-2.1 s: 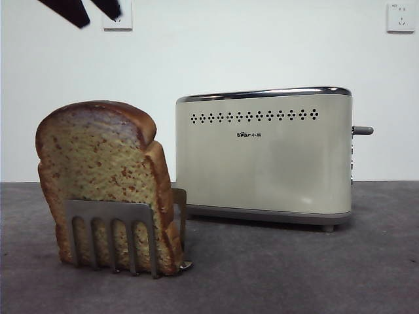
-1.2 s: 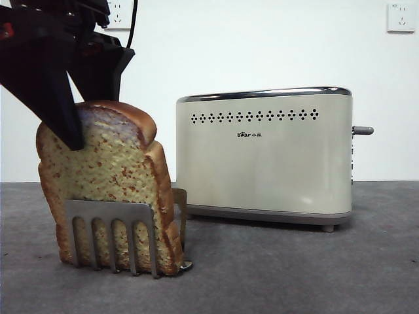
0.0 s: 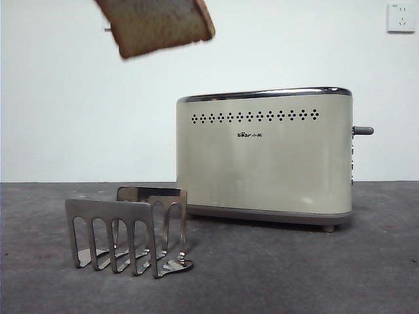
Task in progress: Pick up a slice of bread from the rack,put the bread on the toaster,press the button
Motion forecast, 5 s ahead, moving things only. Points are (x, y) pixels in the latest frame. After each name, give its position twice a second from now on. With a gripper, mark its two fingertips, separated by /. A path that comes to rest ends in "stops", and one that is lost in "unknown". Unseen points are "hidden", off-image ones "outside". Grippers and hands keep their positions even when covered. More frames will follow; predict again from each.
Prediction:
slice of bread: (151, 0) (191, 0) (224, 24) (237, 43) (248, 45) (258, 44) (255, 54) (253, 70) (257, 89) (258, 112) (257, 110)
left gripper: outside outside outside (224, 22)/(228, 24) (236, 26)/(240, 28) (244, 26)/(247, 28) (242, 36)/(245, 38) (242, 50)/(245, 52) (251, 67)/(254, 68) (253, 85)/(256, 86) (256, 69)/(259, 71)

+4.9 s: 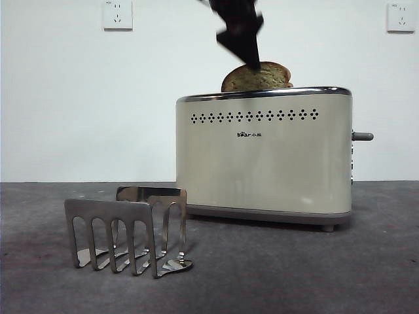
slice of bread: (257, 110) (257, 109) (257, 109) (257, 110) (257, 125) (257, 133) (257, 136) (257, 136) (257, 123) (257, 110) (257, 106)
grey toaster lever: (363, 137) (363, 137) (363, 137) (363, 138) (363, 154) (363, 167) (363, 171) (363, 171) (363, 151) (363, 138) (363, 134)
right gripper: outside (382, 63)/(384, 66) (366, 95)/(368, 97) (355, 128)/(357, 129) (357, 146)/(359, 148) (357, 160)/(359, 161) (355, 163)/(357, 165) (355, 164)/(357, 165) (362, 144)/(365, 146) outside outside

